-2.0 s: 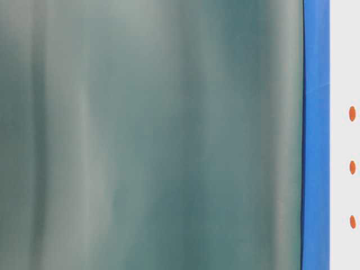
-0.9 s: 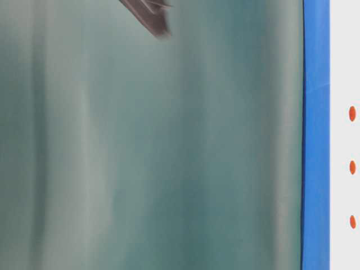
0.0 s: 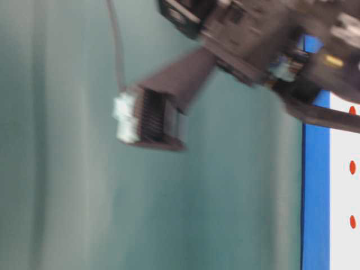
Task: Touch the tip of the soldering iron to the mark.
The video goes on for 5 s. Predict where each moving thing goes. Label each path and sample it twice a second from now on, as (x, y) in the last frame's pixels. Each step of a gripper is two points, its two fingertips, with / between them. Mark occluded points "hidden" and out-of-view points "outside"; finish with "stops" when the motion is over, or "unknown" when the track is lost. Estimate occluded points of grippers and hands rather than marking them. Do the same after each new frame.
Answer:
red-handled soldering iron: hidden hidden hidden hidden hidden (355, 125) (303, 125) (263, 117) (247, 113) (254, 102) (256, 96)
black robot gripper: outside outside outside outside outside outside (294, 118)/(283, 123) (275, 111)/(268, 114) (256, 108)/(252, 111) (262, 96)/(258, 99) (264, 89)/(260, 92)

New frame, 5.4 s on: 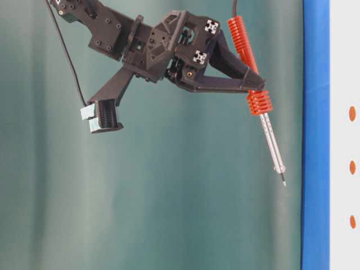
red-handled soldering iron: (257, 92) (270, 100) (287, 109) (305, 119) (323, 129) (323, 129) (322, 128) (284, 118) (245, 107) (215, 94) (218, 70)
black robot gripper: (265, 83)/(262, 86) (278, 91)/(275, 94) (296, 100)/(292, 103) (314, 110)/(311, 113) (333, 120)/(329, 122) (332, 120)/(328, 122) (332, 119)/(328, 121) (293, 109)/(289, 112) (253, 99)/(250, 102) (223, 86)/(219, 90) (226, 62)/(223, 65)

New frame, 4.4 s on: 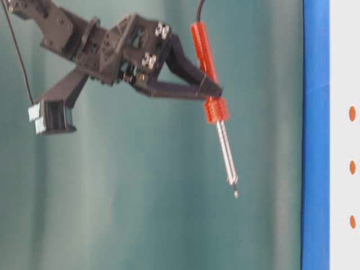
red-handled soldering iron: (214, 99) (217, 75) (255, 69) (299, 73) (314, 74) (318, 73) (318, 74) (320, 75) (278, 74) (221, 72) (212, 55)
black robot gripper: (222, 91)/(219, 94) (225, 67)/(222, 70) (263, 60)/(259, 63) (307, 64)/(303, 67) (324, 64)/(320, 67) (327, 63)/(323, 66) (327, 64)/(323, 66) (329, 65)/(325, 68) (287, 65)/(283, 68) (231, 64)/(227, 68) (221, 47)/(217, 51)

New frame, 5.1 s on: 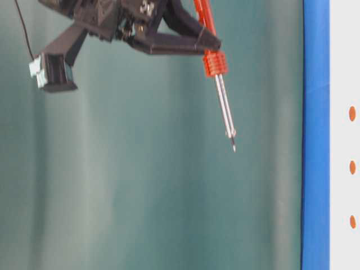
red-handled soldering iron: (213, 51) (211, 28) (214, 14) (241, 12) (291, 16) (312, 17) (315, 17) (317, 16) (316, 16) (285, 17) (240, 13)
black robot gripper: (220, 44)/(217, 48) (219, 19)/(215, 24) (223, 3)/(219, 9) (249, 2)/(246, 7) (300, 4)/(296, 9) (321, 5)/(317, 10) (324, 5)/(320, 10) (327, 5)/(323, 10) (326, 5)/(322, 10) (294, 6)/(290, 10) (248, 3)/(244, 8)

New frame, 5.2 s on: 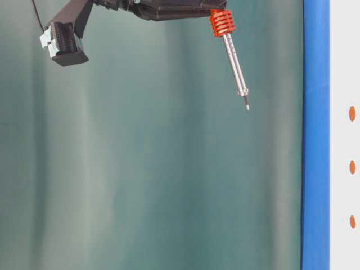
red-handled soldering iron: (219, 11) (220, 10) (246, 16) (277, 22) (296, 30) (299, 77) (304, 145) hidden hidden hidden hidden
black robot gripper: (227, 1)/(223, 6) (227, 0)/(224, 4) outside outside outside (319, 54)/(305, 63) (326, 138)/(312, 143) outside outside outside outside

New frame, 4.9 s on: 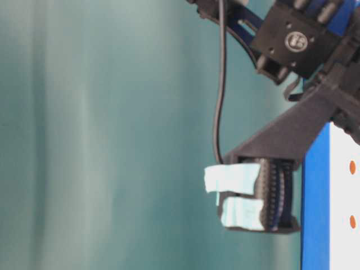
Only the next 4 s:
black robot gripper: outside outside outside outside (355, 96)/(308, 110) (297, 124)/(278, 121) (276, 128)/(269, 127) (212, 52)/(204, 59) outside

